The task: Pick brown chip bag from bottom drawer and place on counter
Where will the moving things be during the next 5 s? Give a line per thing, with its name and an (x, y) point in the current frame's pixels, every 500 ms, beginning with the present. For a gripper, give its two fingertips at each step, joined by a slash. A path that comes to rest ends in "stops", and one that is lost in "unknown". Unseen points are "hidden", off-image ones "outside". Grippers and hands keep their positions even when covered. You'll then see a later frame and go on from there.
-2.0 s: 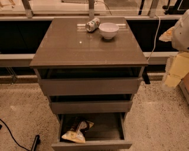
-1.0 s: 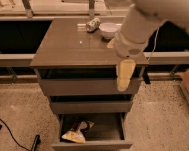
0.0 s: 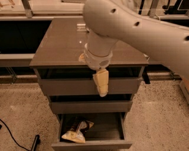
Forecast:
robot gripper with yellow fingers: (79, 60)/(102, 96) (74, 74)/(102, 103) (69, 88)/(101, 109) (68, 89)/(100, 109) (63, 93)/(96, 107) (59, 97)/(93, 105) (58, 101)/(91, 107) (61, 114)/(91, 117) (61, 125)/(91, 124) (62, 124)/(91, 124) (63, 127)/(91, 127)

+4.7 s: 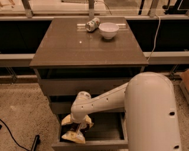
brown chip bag: (78, 130) (78, 130) (78, 130) (78, 131) (78, 131) (78, 129) (78, 128) (78, 126) (76, 122) (76, 122) (73, 124)
robot gripper with yellow fingers: (62, 125)/(91, 124) (64, 127)/(90, 128) (66, 129)/(89, 130) (69, 129)/(87, 130) (72, 130)/(85, 131) (73, 128)/(82, 129) (74, 126)/(80, 127) (74, 125)/(79, 124) (73, 123)/(78, 121) (72, 123)/(77, 121) (71, 126)/(75, 124)

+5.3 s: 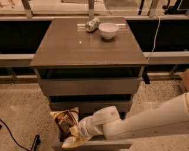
brown chip bag: (70, 127) (67, 127) (66, 126) (62, 110) (55, 93) (58, 71) (63, 47) (61, 43) (59, 39) (60, 40) (60, 42)
robot gripper with yellow fingers: (70, 130)/(74, 127) (69, 130)/(73, 127) (69, 129)/(72, 126) (66, 113)/(70, 108) (62, 95)/(66, 90) (65, 73)/(69, 68) (69, 47)/(72, 43) (65, 43)/(69, 40) (62, 39)/(66, 36) (60, 39)/(65, 34) (55, 40)/(63, 31)

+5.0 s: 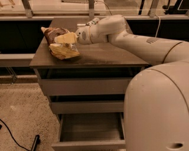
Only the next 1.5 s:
brown chip bag: (60, 42) (57, 42) (54, 42) (53, 42)
robot gripper with yellow fingers: (55, 40)/(63, 31) (51, 29)/(59, 21) (47, 17)/(56, 11) (44, 10)/(53, 5)

